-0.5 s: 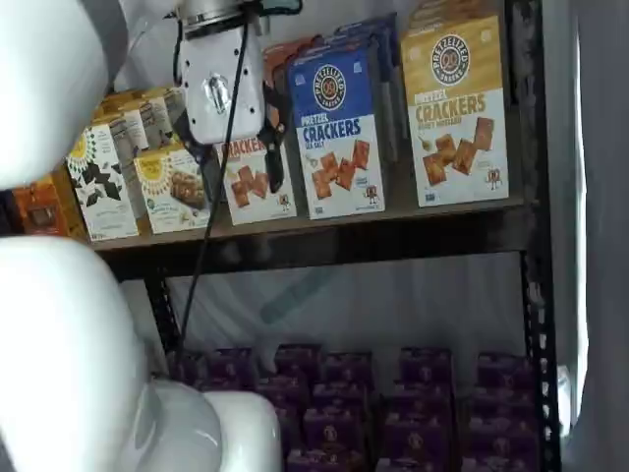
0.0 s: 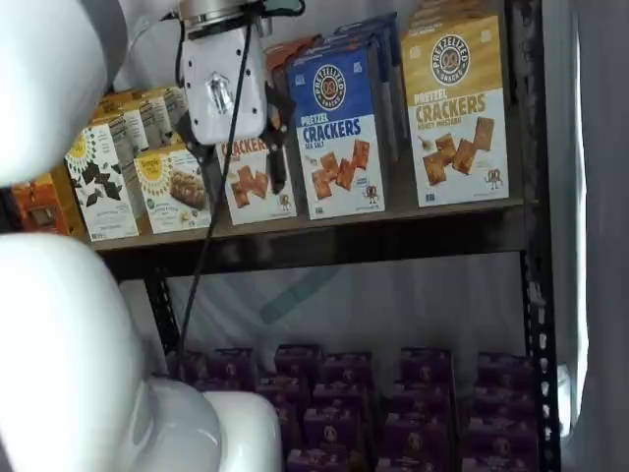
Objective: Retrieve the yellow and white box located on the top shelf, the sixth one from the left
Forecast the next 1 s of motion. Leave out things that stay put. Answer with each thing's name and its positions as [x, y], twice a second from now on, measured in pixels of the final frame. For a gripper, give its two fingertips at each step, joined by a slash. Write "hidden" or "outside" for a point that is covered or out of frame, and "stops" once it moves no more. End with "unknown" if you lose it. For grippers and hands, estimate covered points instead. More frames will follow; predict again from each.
white gripper with black fingers: [217, 205]/[277, 193] [262, 183]/[322, 165] [311, 150]/[372, 128]

